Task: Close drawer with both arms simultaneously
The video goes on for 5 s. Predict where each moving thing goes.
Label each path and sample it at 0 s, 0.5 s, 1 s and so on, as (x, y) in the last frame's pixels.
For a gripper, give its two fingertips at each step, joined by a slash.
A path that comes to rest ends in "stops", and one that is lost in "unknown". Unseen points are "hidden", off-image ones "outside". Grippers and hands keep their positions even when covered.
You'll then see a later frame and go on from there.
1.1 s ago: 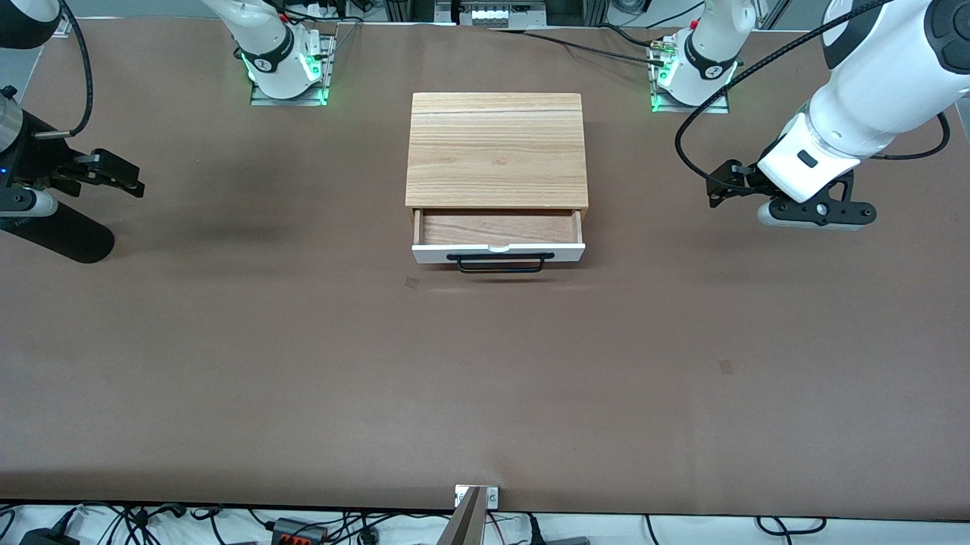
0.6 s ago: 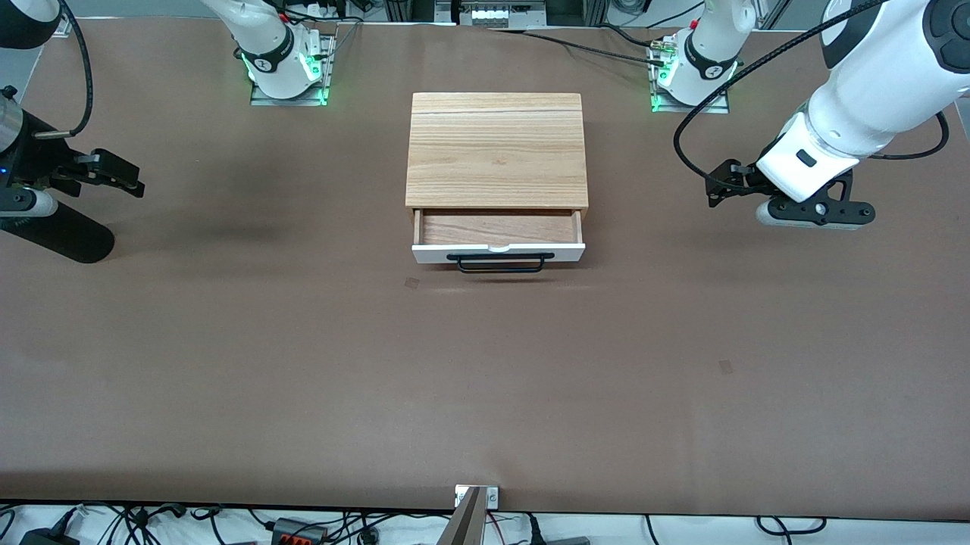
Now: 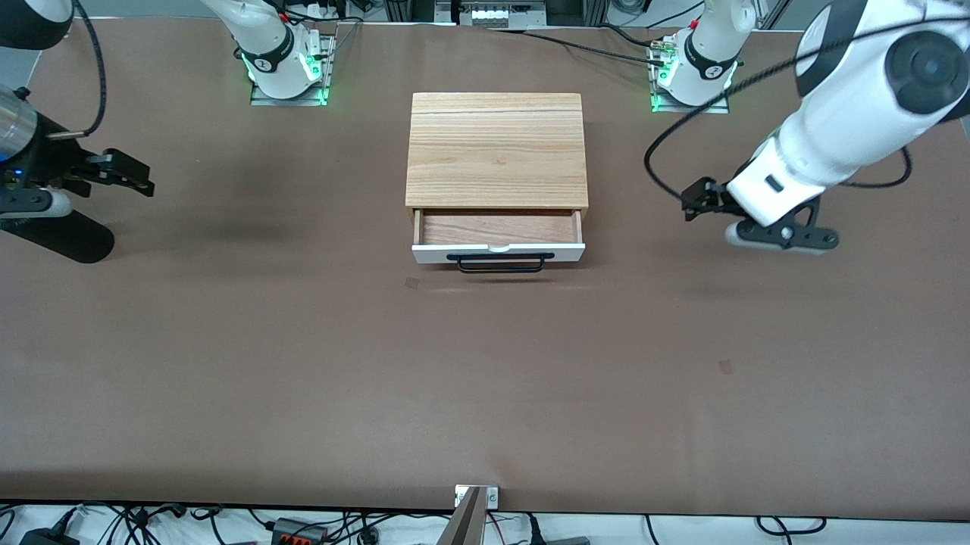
white-fronted drawer with black handle: (499, 206) (499, 206) (499, 206) (499, 206) (499, 205) (499, 203) (497, 183) (497, 171) stops
robot's left gripper: (689, 216)/(744, 222) (639, 249)/(689, 257) (600, 272)/(646, 282) (573, 265)/(617, 276) (568, 263)/(611, 274) (565, 253)/(607, 266) (564, 241)/(605, 254) (562, 229)/(602, 242) (563, 225)/(602, 238) (559, 232)/(599, 245) (619, 270)/(666, 278)
robot's right gripper: (92, 192)/(150, 191) (158, 214)/(212, 208) (276, 274)/(321, 263) (353, 290)/(394, 288) (383, 280)/(425, 277) (392, 268)/(433, 264) (396, 246)/(437, 240) (398, 229)/(439, 223) (398, 229)/(439, 223) (345, 238)/(392, 234) (207, 247)/(263, 252)

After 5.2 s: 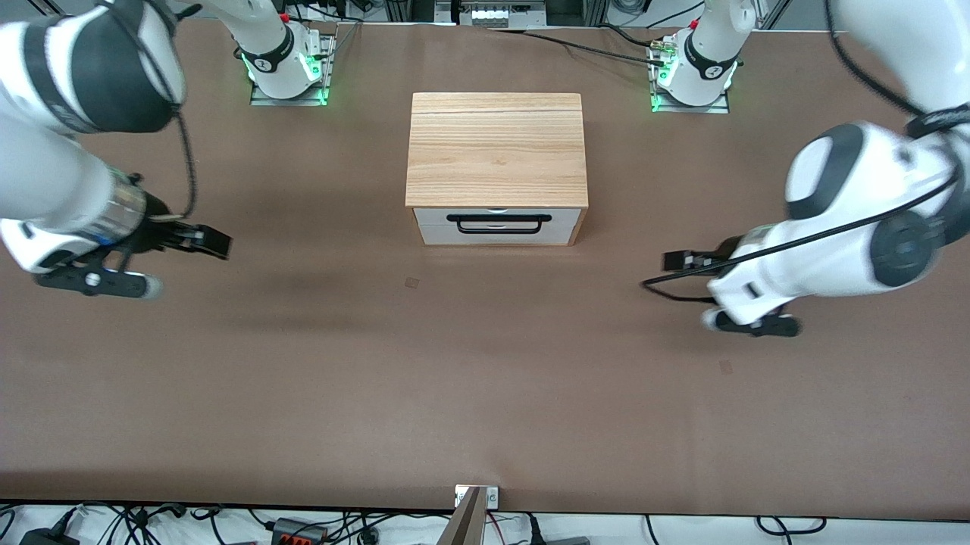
robot's left gripper: (664, 266)/(713, 271) (731, 247)/(792, 250) (716, 222)/(771, 219) (718, 205)/(772, 199) (718, 207)/(773, 201) (721, 203)/(776, 197) stops
robot's right gripper: (167, 245)/(225, 252) (110, 235)/(170, 238) (106, 238)/(164, 237) (88, 223)/(144, 224) (93, 207)/(148, 209) (101, 202)/(153, 207) stops

